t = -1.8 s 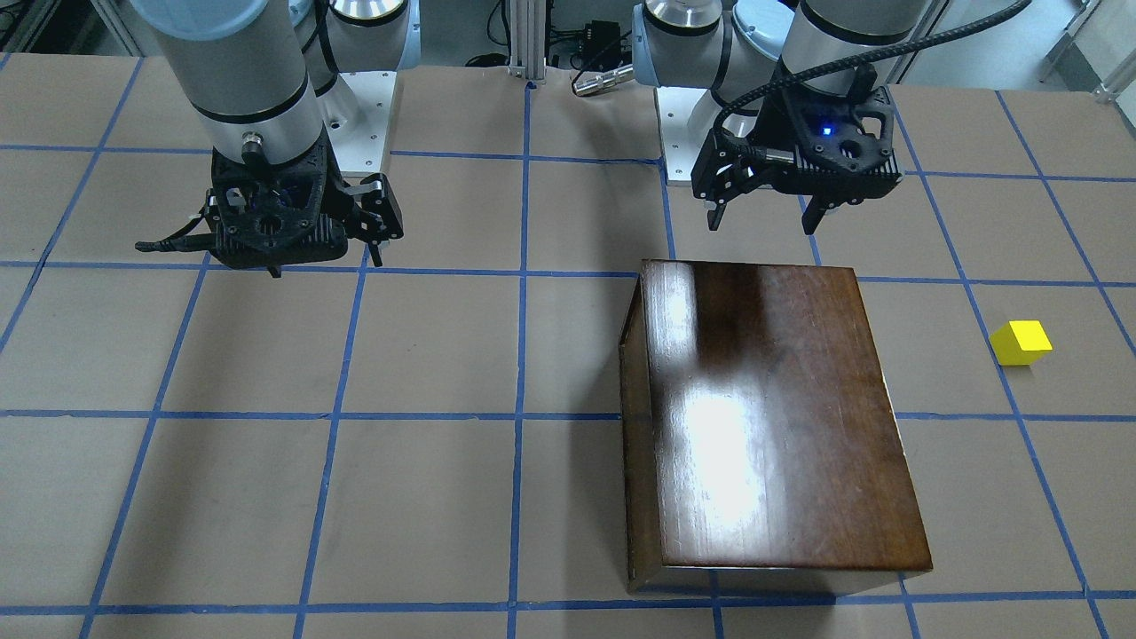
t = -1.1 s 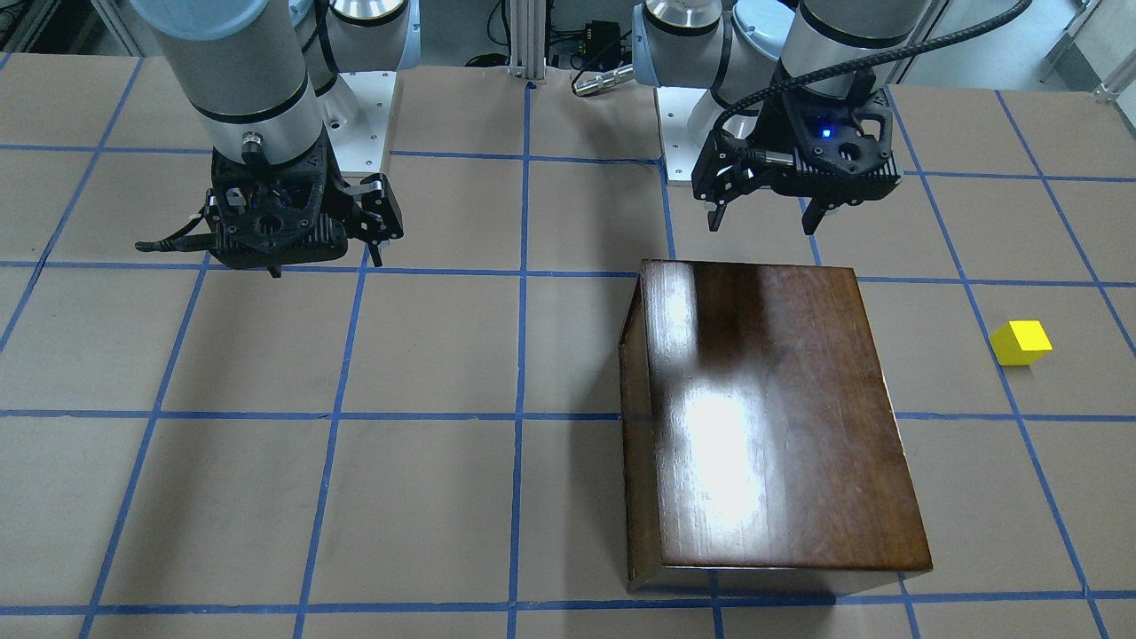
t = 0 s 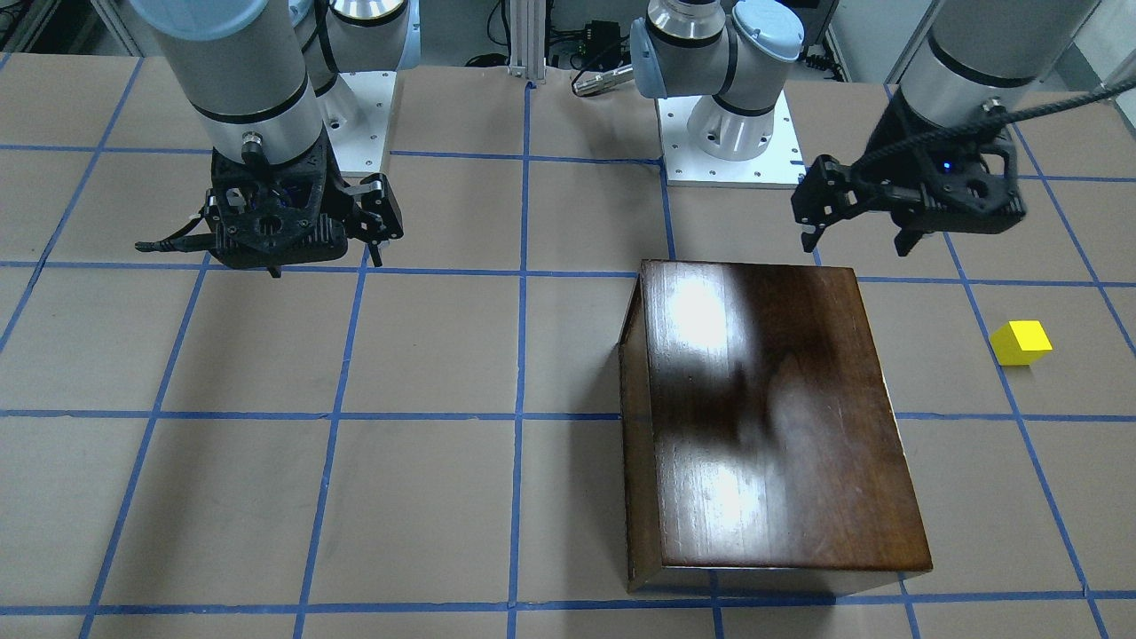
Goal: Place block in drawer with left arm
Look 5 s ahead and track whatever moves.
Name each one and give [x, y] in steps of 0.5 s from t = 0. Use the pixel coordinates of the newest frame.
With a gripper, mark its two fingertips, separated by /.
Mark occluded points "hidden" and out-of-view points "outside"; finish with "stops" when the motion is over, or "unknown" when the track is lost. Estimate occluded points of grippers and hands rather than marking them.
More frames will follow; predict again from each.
wooden drawer with metal handle: hidden hidden hidden hidden hidden hidden [835, 428] [854, 428] [874, 428] [896, 428] [910, 428]
robot's left gripper: [895, 251]/[810, 247] [998, 302]/[918, 294] [1020, 350]/[947, 338] [970, 384]/[908, 368] [934, 409]/[880, 392] [921, 417]/[869, 402] [923, 423]/[872, 408] [946, 419]/[896, 407] [966, 415]/[917, 405] [986, 409]/[938, 401] [1000, 403]/[953, 396]

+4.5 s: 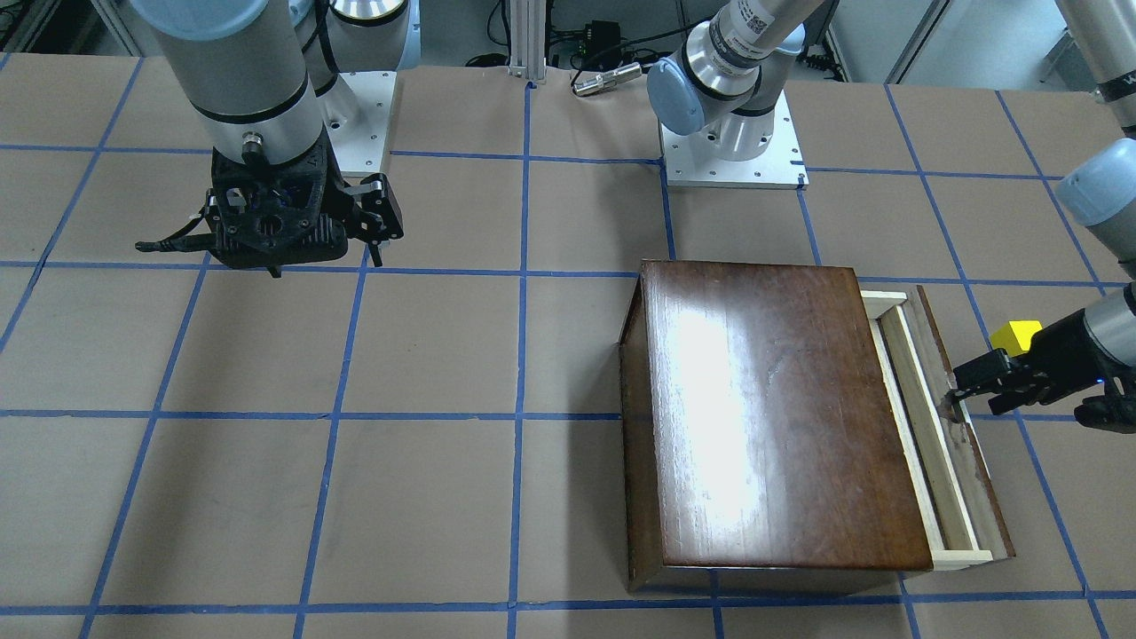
wooden drawer with metal handle: [898, 428] [911, 428] [924, 428] [934, 428] stops
robot's left gripper: [987, 409]/[939, 401] [1003, 403]/[955, 395] [1015, 397]/[967, 389] [1022, 394]/[973, 386] [1048, 377]/[993, 370] [1072, 326]/[1010, 322] [1040, 285]/[967, 281] [910, 272]/[830, 274] [820, 265]/[738, 270] [815, 264]/[733, 270] [867, 264]/[782, 266]

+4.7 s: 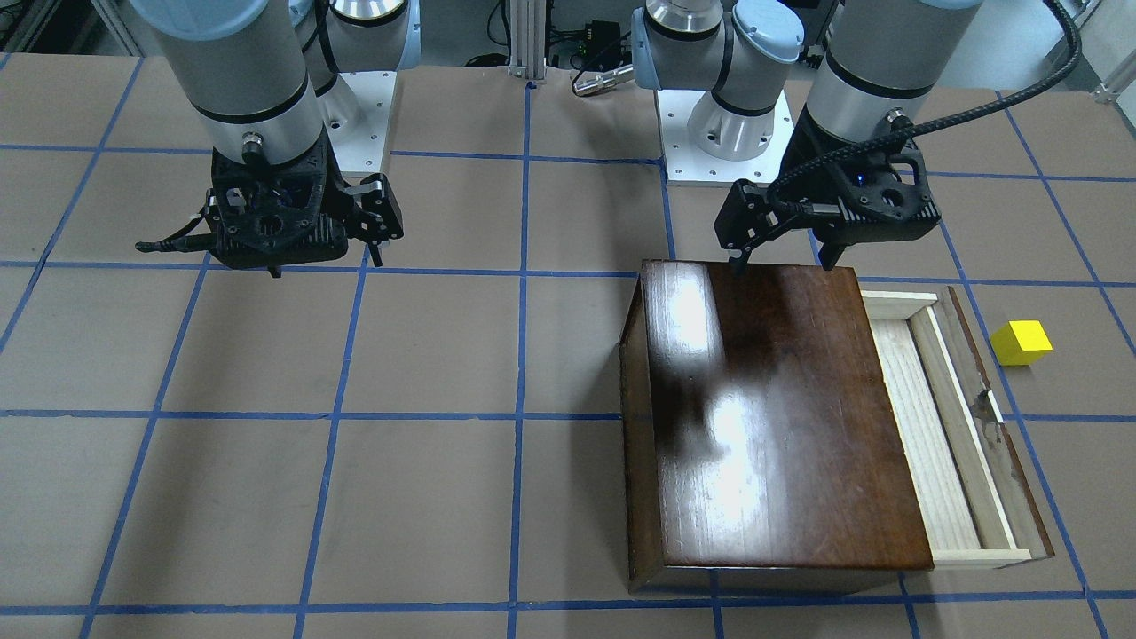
robot's left gripper: [819, 265]/[737, 270] [918, 260]/[832, 262] [1043, 244]/[961, 248] [1107, 249]/[1029, 236] [1119, 262]/[1050, 225] [1107, 270]/[1052, 225] [1079, 310]/[1027, 268] [1054, 327]/[1004, 286] [1042, 334]/[1005, 286] [1033, 336]/[1006, 286] [1037, 343]/[1010, 294]

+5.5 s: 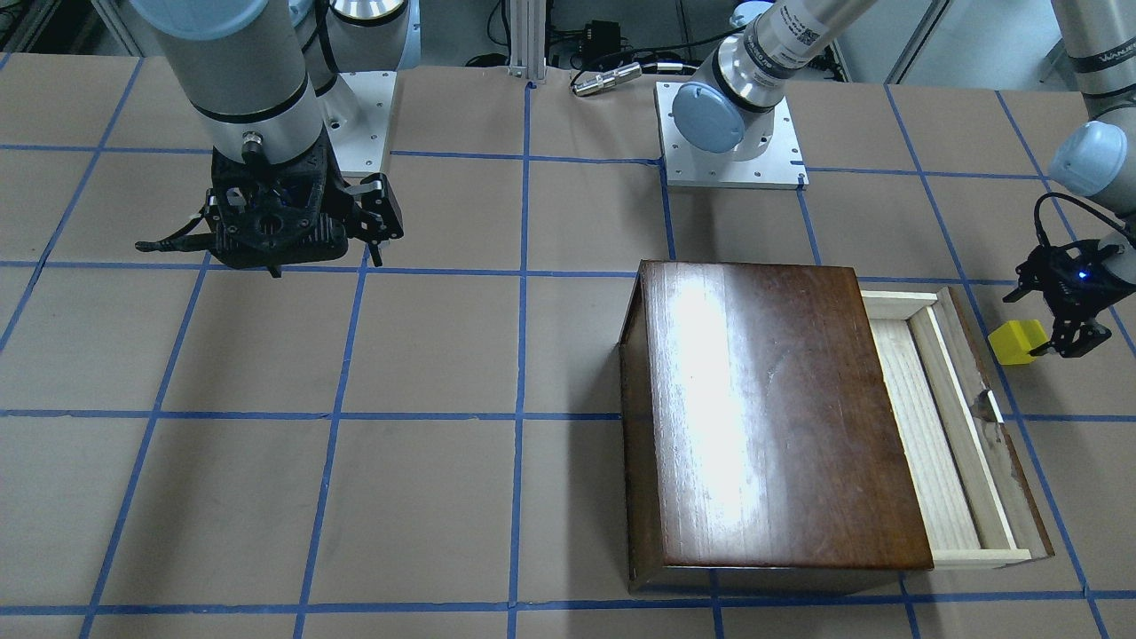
yellow block: [1021, 343] [1020, 343] [1019, 343] [1018, 342] [1017, 341] [1016, 341] [1029, 335] [1042, 329] [1080, 312] [1057, 321] [1010, 339]
robot's left gripper: [1033, 353]/[1008, 303] [1029, 359]/[1004, 310] [1027, 365]/[1002, 316] [1028, 366]/[1004, 319] [1018, 360]/[1004, 331] [1018, 360]/[1003, 332] [1018, 360]/[1004, 332] [1039, 354]/[1025, 325] [1087, 337]/[1068, 306] [1104, 332]/[1085, 297] [1034, 359]/[1020, 321]

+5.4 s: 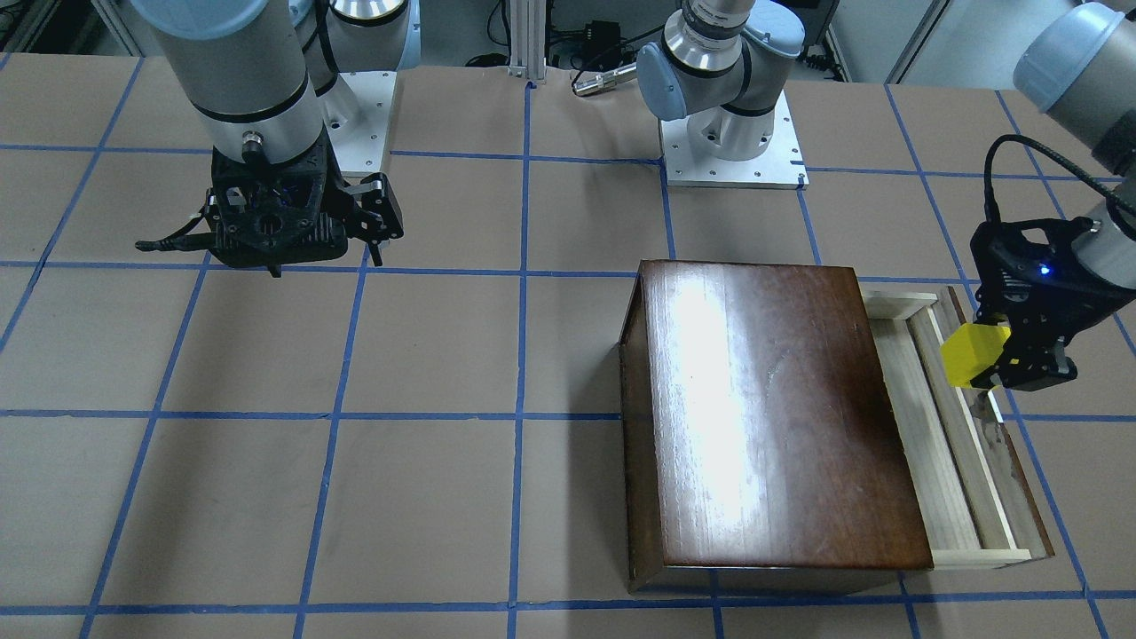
yellow block: [974, 353] [937, 381] [919, 392] stops
robot's left gripper: [977, 382]/[965, 343] [934, 407]/[927, 368] [919, 416]/[911, 370] [942, 415]/[927, 346] [977, 353]/[948, 283] [907, 296]/[850, 234] [856, 270]/[774, 230] [816, 248]/[728, 229] [802, 243]/[714, 227] [790, 228]/[704, 213] [784, 223]/[700, 210]

